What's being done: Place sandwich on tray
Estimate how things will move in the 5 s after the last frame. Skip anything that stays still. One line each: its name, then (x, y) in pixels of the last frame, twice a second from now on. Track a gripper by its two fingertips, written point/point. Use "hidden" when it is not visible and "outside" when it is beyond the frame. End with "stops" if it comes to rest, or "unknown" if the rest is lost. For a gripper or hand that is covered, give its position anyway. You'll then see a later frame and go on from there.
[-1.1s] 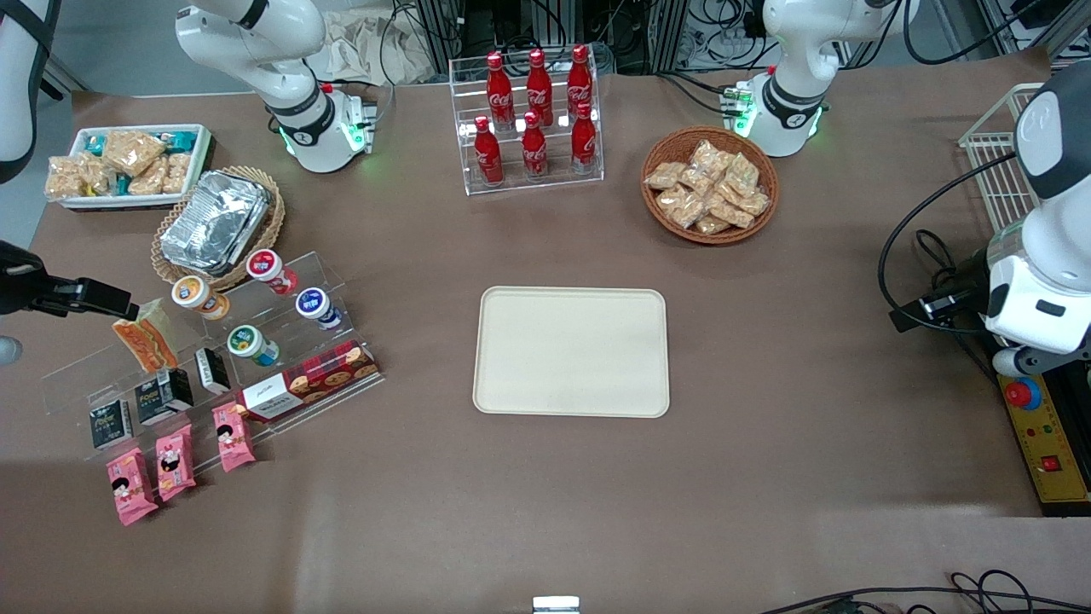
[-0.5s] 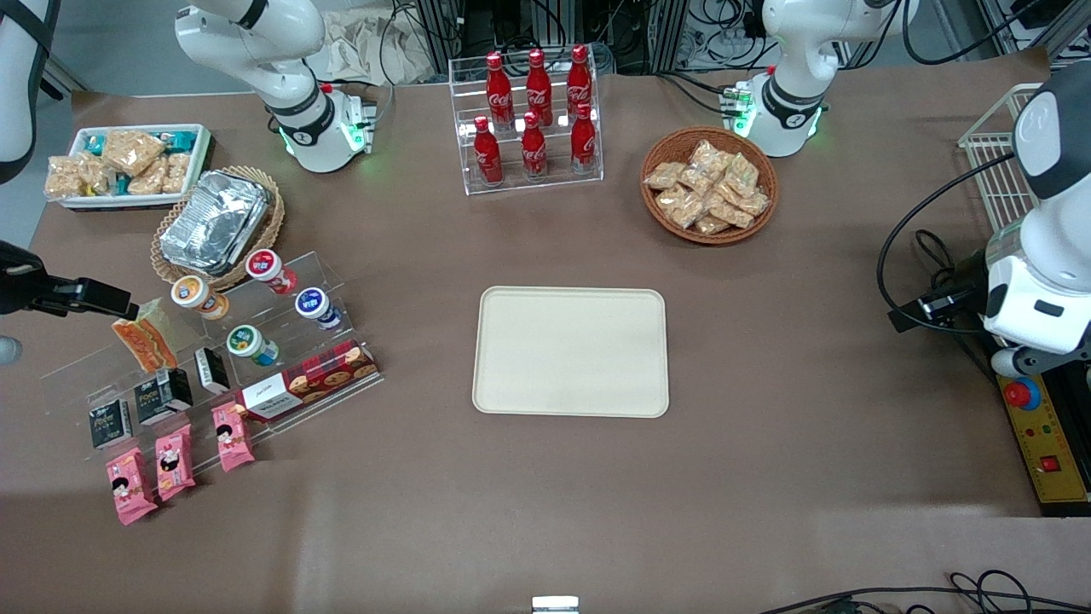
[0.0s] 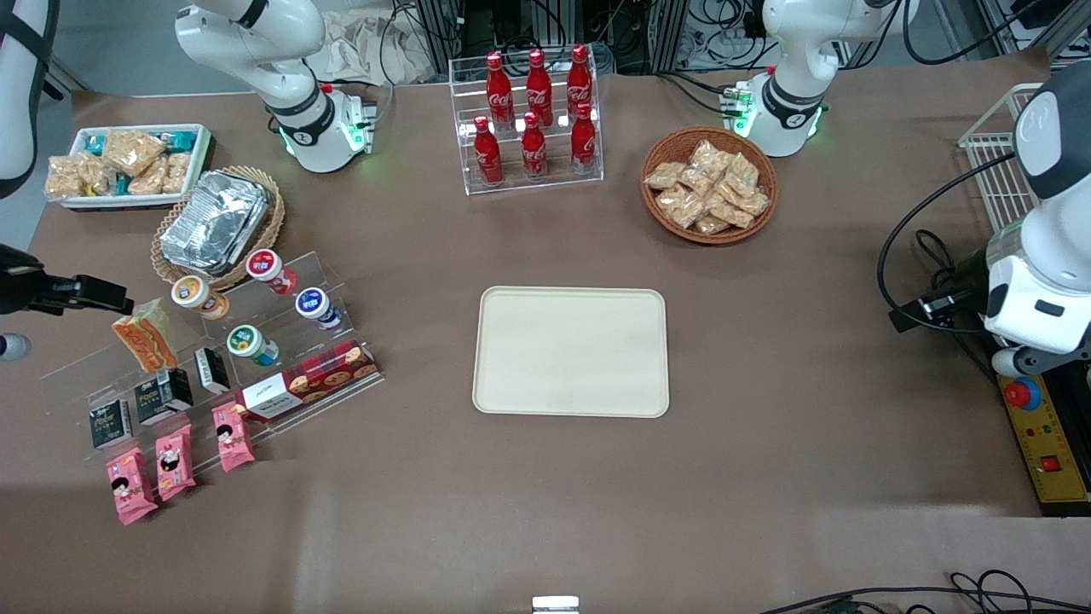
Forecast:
wrapped triangular sandwich: (147, 336) (147, 336) (147, 336) (147, 336) (147, 336) (147, 336) (143, 338) (133, 339) (153, 350) (232, 363) (392, 379)
gripper: (68, 308)/(131, 309) (49, 312)/(111, 302) (85, 322)/(142, 307) (86, 325)/(140, 307) (99, 330)/(151, 312) (110, 337)/(159, 319) (120, 336)/(151, 324) (120, 336)/(140, 329) (92, 343)/(115, 332) (212, 352)/(232, 336) (363, 374)/(377, 355)

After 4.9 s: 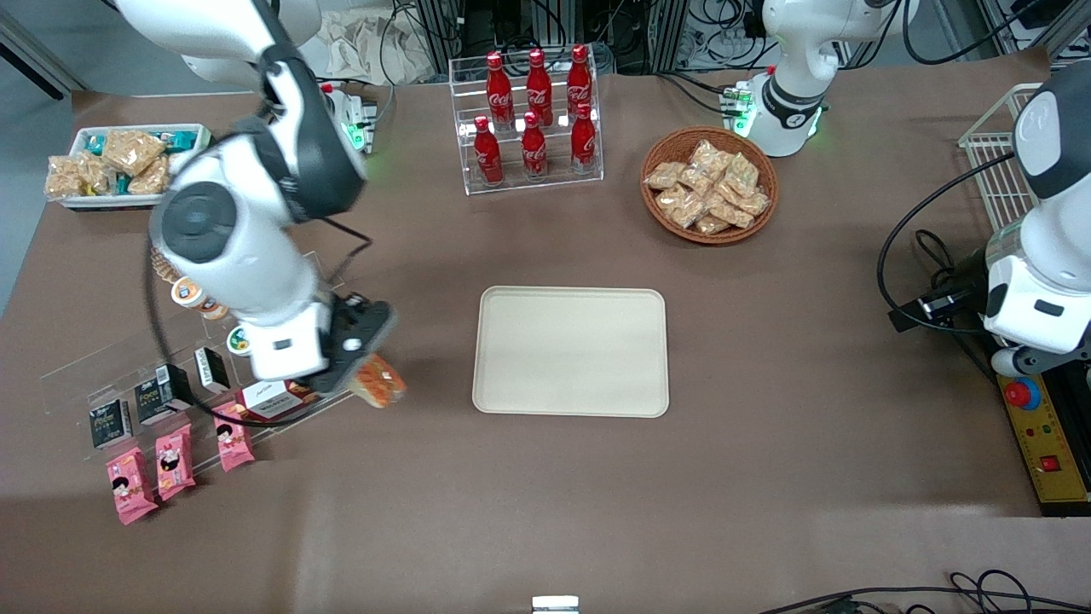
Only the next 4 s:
wrapped triangular sandwich: (375, 379) (494, 382) (522, 381) (537, 381) stops
gripper: (344, 371)/(359, 352) (470, 374)/(479, 355) (528, 369)/(533, 352) (534, 382)/(538, 365) (539, 385)/(546, 363) (536, 402)/(553, 360) (447, 391)/(479, 348) (332, 394)/(377, 353) (203, 361)/(258, 329)

